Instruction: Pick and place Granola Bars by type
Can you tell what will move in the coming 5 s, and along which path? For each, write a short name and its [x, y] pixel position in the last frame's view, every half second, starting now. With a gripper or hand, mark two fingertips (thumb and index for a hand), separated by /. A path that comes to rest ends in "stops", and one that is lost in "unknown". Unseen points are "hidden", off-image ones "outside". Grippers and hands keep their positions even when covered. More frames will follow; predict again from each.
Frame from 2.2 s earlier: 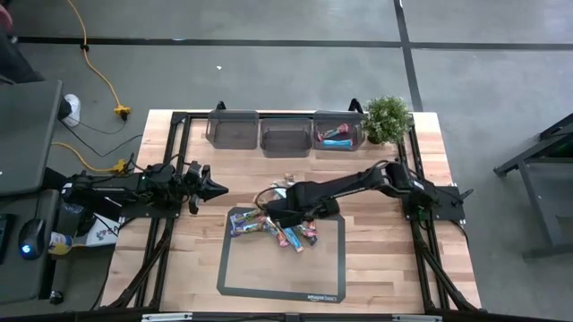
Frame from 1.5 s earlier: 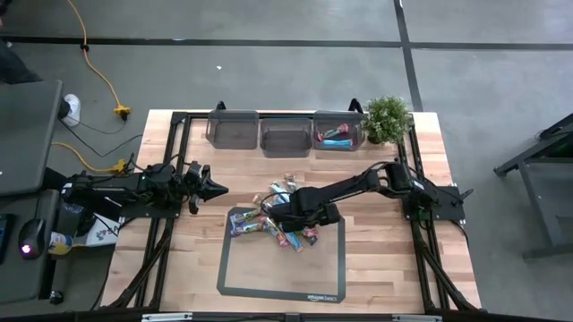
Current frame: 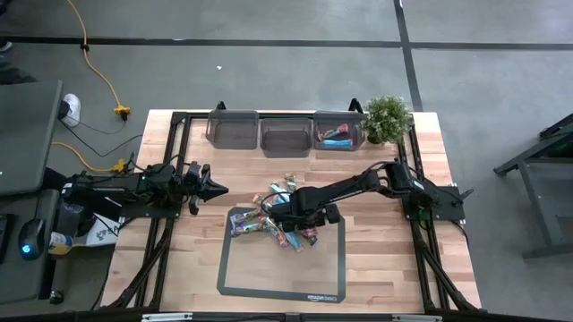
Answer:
pink granola bar: [309, 229] [308, 229] [305, 219] [297, 201] [290, 173] [294, 135] [310, 99] [328, 85] [333, 92] [333, 109] [333, 127]
robot's right gripper: [310, 225]/[315, 224] [311, 225]/[314, 224] [313, 220]/[316, 220] [306, 202]/[308, 202] [290, 183]/[292, 183] [285, 147]/[288, 148] [303, 108]/[306, 108] [327, 101]/[329, 99] [338, 101]/[339, 98] [344, 118]/[344, 116] [346, 132]/[346, 130]

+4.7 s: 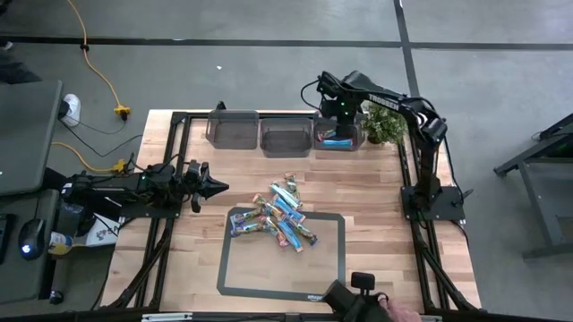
pink granola bar: [334, 117] [333, 133] [334, 135] [333, 136] [333, 136] [333, 136] [333, 136] hidden [333, 136] stops
hand on the left: outside [10, 20]/[7, 28] [20, 16]/[17, 24] [25, 16]/[22, 25] [26, 15]/[22, 25] [20, 16]/[16, 24] [13, 18]/[9, 27] outside outside outside outside
hand on the right: [378, 310]/[382, 299] [368, 316]/[372, 305] [370, 318]/[375, 309] [374, 320]/[380, 312] [376, 320]/[382, 315] outside outside outside outside outside outside
robot's right gripper: [346, 123]/[346, 121] [343, 136]/[343, 134] [342, 138]/[343, 135] [344, 142]/[347, 135] [346, 146]/[350, 138] [328, 147]/[332, 140] [292, 153]/[297, 147] [287, 152]/[297, 148] [284, 174]/[293, 171] [287, 183]/[296, 179] [282, 185]/[292, 180]

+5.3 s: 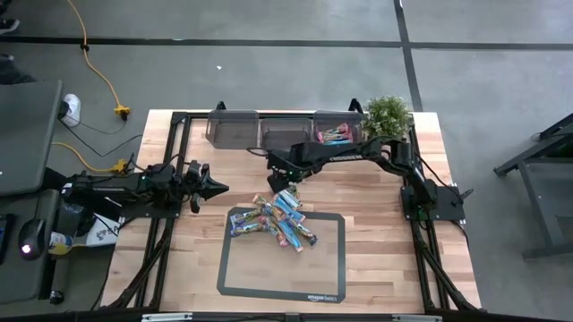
green and brown granola bar: [292, 186] [292, 186] [292, 186] [292, 186] [292, 186] [291, 186] [290, 185] [286, 181] [276, 168] [264, 154] [251, 140]
light blue and white granola bar: [286, 195] [286, 195] [286, 196] [286, 196] [285, 196] [285, 196] [284, 195] [281, 192] [271, 191] stops
robot's right gripper: [284, 183]/[296, 177] [282, 189]/[295, 184] [285, 189]/[296, 185] [287, 189]/[295, 186] [289, 189]/[294, 187] [289, 187]/[293, 185] [286, 183]/[290, 181] [280, 181]/[283, 180] [275, 172]/[277, 170] [260, 151]/[262, 150] [246, 135]/[248, 133]

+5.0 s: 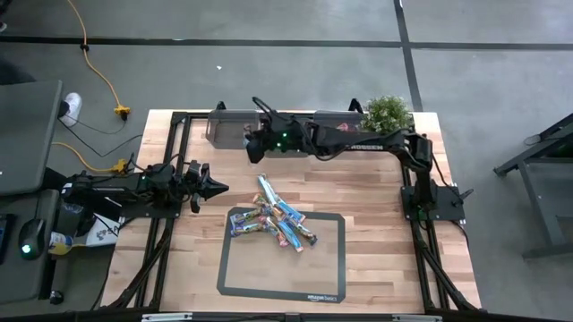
green and brown granola bar: [251, 140] [256, 123] [277, 108] [289, 112] [288, 130] [286, 141] [285, 148] stops
hand on the left: outside outside outside [23, 13]/[17, 19] [24, 11]/[19, 17] [18, 14]/[14, 21] [12, 20]/[7, 26] [8, 18]/[5, 25] [5, 17]/[3, 23] [5, 15]/[3, 22] [4, 25]/[2, 31]
robot's right gripper: [246, 135]/[248, 133] [251, 116]/[252, 114] [274, 101]/[275, 99] [279, 110]/[280, 108] [284, 132]/[284, 130] [287, 146]/[286, 144] [286, 147]/[286, 142] [277, 141]/[279, 133] [260, 151]/[263, 144] [255, 147]/[261, 138] [251, 138]/[257, 129]

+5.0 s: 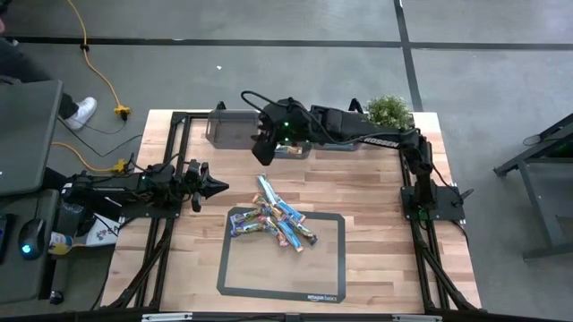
robot's right gripper: [251, 138]/[257, 129] [240, 165]/[245, 156] [255, 182]/[261, 176] [256, 184]/[264, 176] [256, 184]/[270, 176] [261, 190]/[274, 181] [262, 196]/[273, 188] [264, 195]/[272, 189] [265, 193]/[271, 189] [262, 190]/[265, 188] [258, 185]/[260, 183]

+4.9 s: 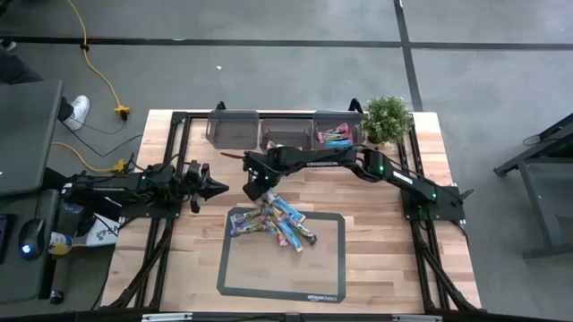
light blue and white granola bar: [265, 185] [258, 157] [259, 132] [267, 117] [276, 125] [285, 134] [287, 138] stops
hand on the left: outside [13, 11]/[8, 17] [19, 14]/[14, 20] [28, 19]/[22, 25] [29, 23]/[23, 30] [29, 27]/[24, 34] [30, 29]/[25, 36] [29, 23]/[24, 31] [27, 19]/[22, 26] [28, 22]/[22, 30] [28, 26]/[22, 34]
robot's right gripper: [260, 188]/[262, 187] [255, 160]/[256, 158] [252, 124]/[253, 123] [264, 115]/[264, 113] [278, 103]/[278, 101] [282, 128]/[282, 126] [284, 140]/[284, 138] [281, 141]/[282, 139] [282, 141]/[283, 137] [282, 140]/[283, 137] [276, 138]/[277, 134]

